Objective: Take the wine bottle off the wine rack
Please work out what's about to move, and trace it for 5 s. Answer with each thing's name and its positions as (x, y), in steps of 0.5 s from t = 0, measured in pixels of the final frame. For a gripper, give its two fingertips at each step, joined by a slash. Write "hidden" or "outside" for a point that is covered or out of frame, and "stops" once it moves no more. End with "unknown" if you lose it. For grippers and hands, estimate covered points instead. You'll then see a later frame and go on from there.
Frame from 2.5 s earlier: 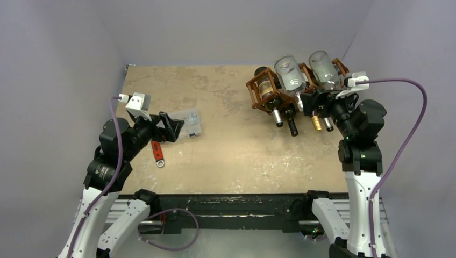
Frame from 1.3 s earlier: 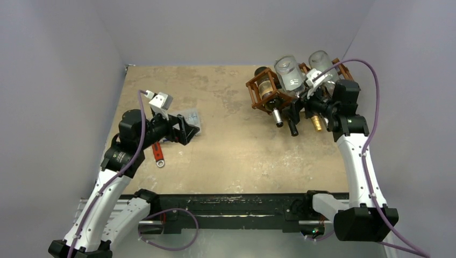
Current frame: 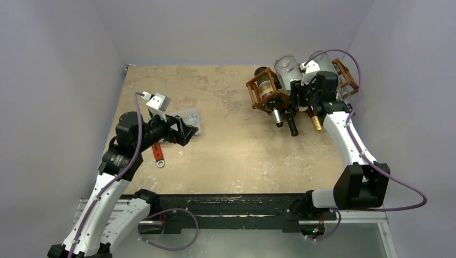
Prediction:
clear bottle with white cap: (291, 80) (291, 79) (291, 79) (293, 83) (294, 86) (291, 86) (288, 86) (283, 88) (276, 92) (262, 111) (249, 129)
robot's right gripper: (290, 98)/(303, 94) (291, 97)/(302, 95) (292, 97)/(300, 95) (294, 102)/(302, 101) (296, 106)/(303, 104) (293, 106)/(300, 104) (290, 106)/(297, 104) (286, 109)/(292, 106) (282, 111)/(287, 108) (275, 117)/(279, 112) (264, 142)/(266, 135)

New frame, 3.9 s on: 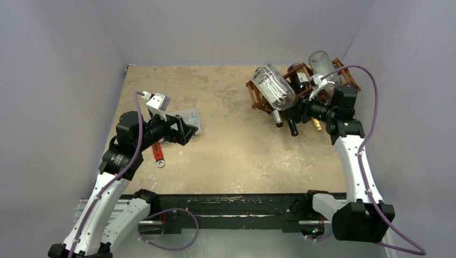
clear bottle with white cap: (278, 90) (264, 108) (251, 126) (246, 139) (244, 149) (241, 153) (240, 156) stops
robot's right gripper: (282, 111)/(287, 108) (277, 115)/(280, 111) (265, 139)/(267, 132) (266, 148)/(266, 140) (267, 145)/(264, 137) (267, 146)/(263, 139) (266, 145)/(261, 139) (262, 144)/(254, 135) (258, 146)/(245, 132) (250, 147)/(236, 128) (245, 151)/(232, 130)

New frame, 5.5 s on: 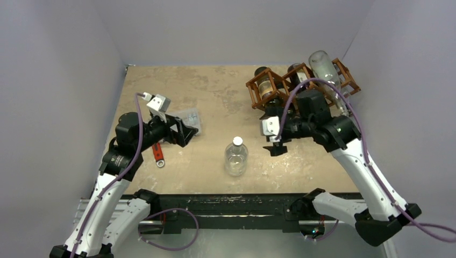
robot's left gripper: (180, 119)/(197, 129) (197, 128)/(209, 144) (224, 141)/(231, 165) (239, 136)/(247, 158) (236, 135)/(246, 155) (235, 134)/(246, 151) (233, 135)/(243, 150) (232, 136)/(242, 150) (232, 136)/(242, 150) (234, 138)/(242, 149) (238, 140)/(242, 147)
robot's right gripper: (263, 146)/(260, 119) (263, 153)/(265, 128) (266, 146)/(272, 122) (268, 148)/(276, 124) stops

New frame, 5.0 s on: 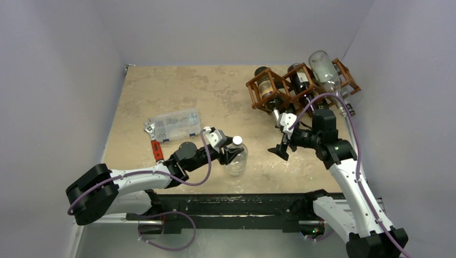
clear bottle with white cap: (237, 156) (232, 148) (208, 114) (184, 81) (157, 86) stops
robot's left gripper: (237, 139)/(243, 147) (233, 131)/(237, 136) (214, 85)/(219, 87) (177, 59)/(183, 60) (149, 67)/(155, 66) (147, 70)/(158, 69) (134, 64)/(155, 61) (142, 88)/(161, 85) (171, 121)/(190, 128) (175, 126)/(193, 134) (175, 126)/(193, 134)
robot's right gripper: (268, 149)/(275, 127) (268, 149)/(275, 127) (268, 149)/(275, 127) (268, 150)/(275, 128) (268, 151)/(274, 128) (268, 151)/(274, 128) (268, 151)/(274, 129) (269, 144)/(275, 120) (294, 116)/(314, 102) (313, 98)/(338, 91) (324, 98)/(348, 91)

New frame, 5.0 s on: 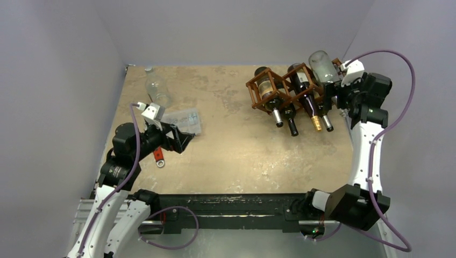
tall clear wine bottle: (328, 79) (328, 79) (328, 79) (328, 79) (328, 79) (328, 79) (330, 80) (330, 76) (321, 73) (285, 80) (257, 114)
robot's left gripper: (175, 126)/(193, 134) (175, 126)/(193, 134) (175, 126)/(193, 134) (176, 126)/(193, 134) (175, 126)/(193, 134) (175, 126)/(193, 134) (175, 126)/(193, 134) (175, 126)/(193, 134) (176, 126)/(194, 134) (178, 127)/(195, 135) (187, 128)/(200, 141)
robot's right gripper: (324, 98)/(348, 91) (323, 99)/(345, 91) (321, 101)/(341, 93) (324, 101)/(342, 95) (328, 99)/(341, 95) (328, 99)/(339, 96) (329, 99)/(341, 96) (329, 96)/(341, 94) (322, 93)/(333, 90) (291, 100)/(299, 94) (272, 129)/(275, 119)

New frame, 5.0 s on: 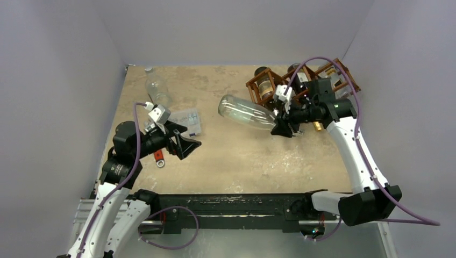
tall clear wine bottle: (255, 116) (254, 145) (256, 161) (255, 164) (255, 165) (252, 165) (249, 165) (242, 165) (232, 157) (225, 154) (232, 157)
robot's left gripper: (187, 128)/(201, 142) (206, 131)/(212, 141) (229, 139)/(234, 151) (256, 148)/(258, 160) (261, 154)/(263, 165) (260, 160)/(262, 171) (259, 160)/(261, 171) (248, 160)/(252, 173) (234, 150)/(242, 165) (226, 148)/(235, 163) (234, 150)/(243, 167)
robot's right gripper: (271, 131)/(274, 121) (272, 155)/(271, 143) (278, 160)/(274, 148) (278, 157)/(273, 146) (277, 157)/(272, 146) (275, 156)/(269, 146) (273, 155)/(268, 145) (265, 162)/(255, 138) (265, 166)/(260, 138) (257, 151)/(255, 128) (247, 143)/(245, 129)

